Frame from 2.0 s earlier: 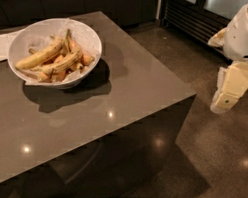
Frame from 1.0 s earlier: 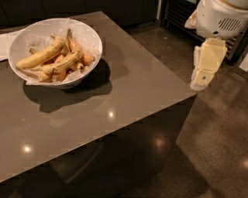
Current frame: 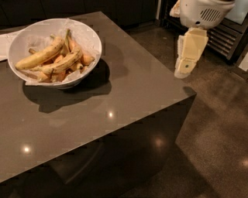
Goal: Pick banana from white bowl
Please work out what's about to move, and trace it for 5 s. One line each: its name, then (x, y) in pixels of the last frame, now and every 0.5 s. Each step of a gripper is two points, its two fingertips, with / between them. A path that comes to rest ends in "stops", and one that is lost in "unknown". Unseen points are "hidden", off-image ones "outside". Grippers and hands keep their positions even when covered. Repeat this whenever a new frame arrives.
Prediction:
robot gripper: (179, 76)/(170, 14) (171, 68)/(165, 9) (163, 59)/(159, 4) (155, 53)/(152, 0) (147, 51)/(139, 0) (139, 48)/(127, 0) (133, 44)/(115, 0) (122, 41)/(96, 0) (116, 40)/(86, 0) (105, 37)/(70, 0) (98, 36)/(61, 0)

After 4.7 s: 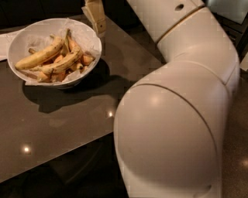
robot gripper: (101, 36)/(65, 0) (97, 36)/(60, 0) (91, 41)/(52, 3) (83, 48)/(45, 10) (74, 53)/(45, 22) (73, 59)/(47, 30) (73, 64)/(49, 39) (74, 68)/(52, 45) (72, 67)/(57, 51) (73, 67)/(59, 52) (75, 68)/(61, 54)

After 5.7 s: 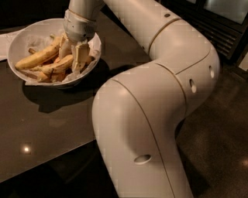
brown-spotted yellow banana: (63, 63) (63, 63) (63, 62) (60, 58) (53, 50) (47, 46) (38, 47) (27, 51) (13, 55) (13, 57) (14, 64)
robot gripper: (76, 72)/(64, 57) (76, 70)/(66, 58) (76, 68)/(66, 56) (73, 64)/(64, 52) (66, 54)/(57, 42) (62, 51)/(52, 39) (55, 52)/(44, 39) (44, 55)/(34, 42) (29, 61)/(18, 47) (30, 64)/(19, 49) (32, 72)/(22, 56)

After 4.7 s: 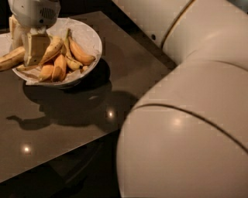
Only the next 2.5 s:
brown-spotted yellow banana: (13, 58) (16, 67) (23, 71) (39, 72) (71, 76) (93, 79)
robot gripper: (30, 65)/(19, 50) (34, 75)/(24, 60) (40, 80)/(31, 63) (55, 83)/(48, 65) (85, 89)/(80, 69) (105, 92)/(101, 72)

